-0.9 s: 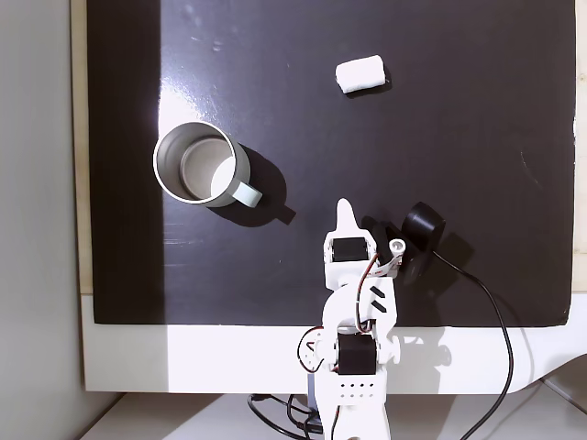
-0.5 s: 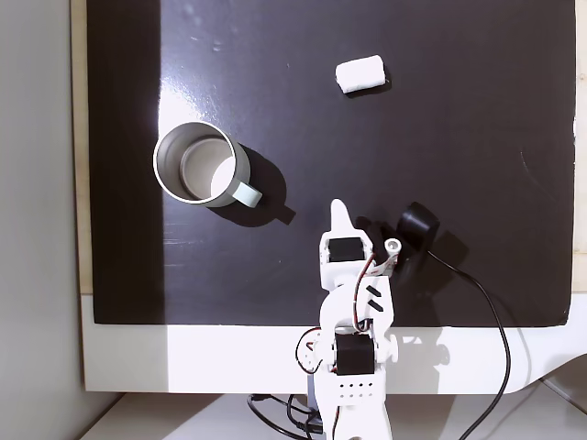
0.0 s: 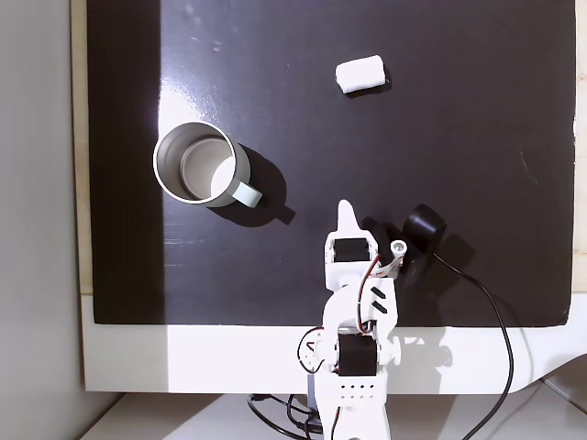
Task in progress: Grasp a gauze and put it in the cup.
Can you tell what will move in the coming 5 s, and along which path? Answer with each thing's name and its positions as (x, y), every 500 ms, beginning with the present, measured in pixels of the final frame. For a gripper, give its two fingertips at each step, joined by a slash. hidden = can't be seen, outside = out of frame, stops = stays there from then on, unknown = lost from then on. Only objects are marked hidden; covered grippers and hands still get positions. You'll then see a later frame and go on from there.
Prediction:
white gauze roll: (360, 74) (360, 74) (360, 74) (360, 74) (359, 71) (356, 71) hidden (324, 48) hidden hidden hidden
gripper: (348, 202)/(348, 202) (354, 172)/(354, 172) (367, 131)/(374, 98) (366, 117)/(375, 71) (367, 103)/(375, 59) (348, 102)/(353, 59) (347, 99)/(347, 92) (325, 62)/(325, 52) (252, 130)/(248, 123) (215, 172)/(209, 166) (202, 183)/(196, 177)

